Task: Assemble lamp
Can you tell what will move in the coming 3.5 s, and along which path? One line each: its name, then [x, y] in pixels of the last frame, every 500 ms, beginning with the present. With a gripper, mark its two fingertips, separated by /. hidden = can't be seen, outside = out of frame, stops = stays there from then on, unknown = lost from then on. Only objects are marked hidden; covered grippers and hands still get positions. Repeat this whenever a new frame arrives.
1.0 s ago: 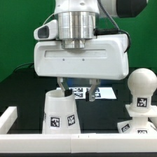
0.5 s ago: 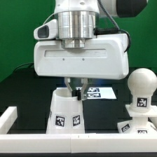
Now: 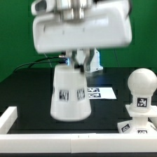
white lamp shade: [71, 94] [85, 60] [94, 60] [124, 47] [136, 62] [133, 82] [131, 92] [131, 92]
white lamp bulb: [142, 88] [142, 88] [142, 88] [142, 88] [139, 88] [134, 88] hidden hidden
white lamp base: [140, 124] [140, 124] [140, 124] [140, 124] [137, 124] [131, 123] [129, 122] [129, 122]
gripper: [79, 83]/[81, 83] [94, 34]/[96, 34] [103, 34]/[105, 34] [133, 20]/[135, 20] [147, 33]/[149, 32] [144, 57]/[146, 57] [135, 56]/[152, 54] [114, 42]/[146, 36]

